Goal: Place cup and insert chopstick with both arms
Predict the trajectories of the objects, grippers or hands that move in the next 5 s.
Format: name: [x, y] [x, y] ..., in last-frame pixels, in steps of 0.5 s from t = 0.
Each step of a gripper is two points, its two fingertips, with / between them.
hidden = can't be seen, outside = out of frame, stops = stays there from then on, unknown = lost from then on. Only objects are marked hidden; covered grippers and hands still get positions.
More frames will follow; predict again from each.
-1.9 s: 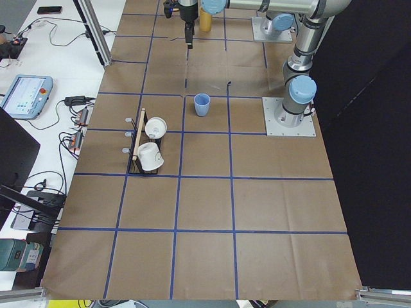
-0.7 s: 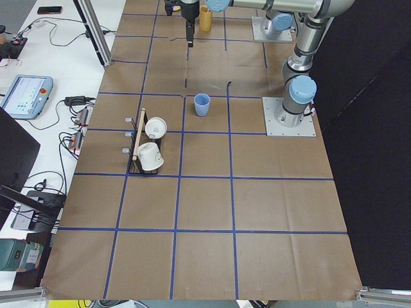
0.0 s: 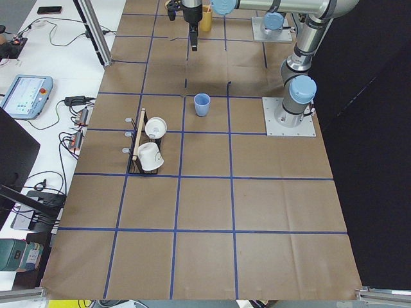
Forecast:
light blue cup: [202, 105] [202, 105] [202, 105] [202, 105] [202, 105] [202, 105] [202, 105] [202, 105] [201, 104] [199, 99] [191, 81]
pink chopstick: [208, 10] [208, 10] [208, 10] [208, 10] [208, 10] [208, 10] [208, 10] [208, 10] [208, 9] [207, 7] [205, 2]
robot's left gripper: [195, 51]/[195, 39] [200, 53]/[200, 41] [199, 54]/[199, 41] [196, 64]/[197, 51] [198, 88]/[200, 75] [198, 103]/[199, 90] [199, 109]/[200, 96] [201, 112]/[202, 99] [202, 112]/[202, 104] [200, 106]/[200, 105] [191, 83]/[191, 82]
robot's right gripper: outside [218, 2]/outside [222, 6]/outside [221, 5]/outside [218, 4]/outside [217, 5]/outside [217, 5]/[214, 1] [216, 5]/[215, 3] [215, 4]/[214, 3] [214, 0]/outside outside

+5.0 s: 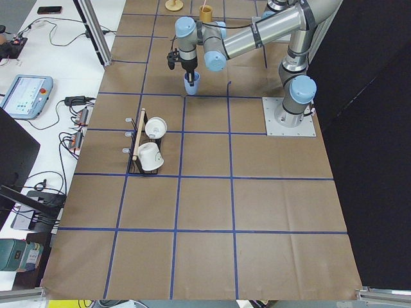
light blue cup: [191, 83] [188, 63] [186, 55] stops
pink chopstick: [205, 2] hidden hidden hidden hidden hidden hidden hidden hidden [189, 32] [189, 35]
robot's left gripper: [192, 86]/[192, 85] [187, 60]/[187, 59] [189, 58]/[189, 58] [188, 60]/[188, 58] [185, 55]/[185, 46] [188, 47]/[188, 34] [189, 49]/[189, 36] [196, 50]/[195, 36] stops
robot's right gripper: outside outside outside outside outside outside outside [207, 2]/[207, 1] [206, 6]/[206, 5] [201, 12]/[202, 12] [197, 16]/[198, 15]

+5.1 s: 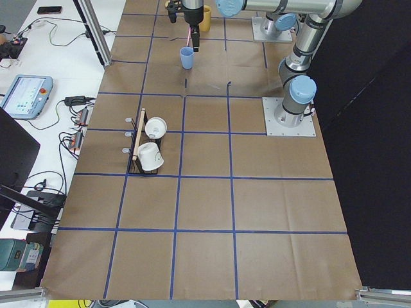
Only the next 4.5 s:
pink chopstick: [189, 35] [190, 42] [191, 48] stops
robot's right gripper: [197, 17]/[197, 16] [197, 21]/[198, 21] [198, 25]/[198, 25] [197, 27]/[198, 27] [193, 26]/[199, 23] [194, 16]/[197, 11] [204, 10]/[204, 4] [205, 3]/outside outside outside

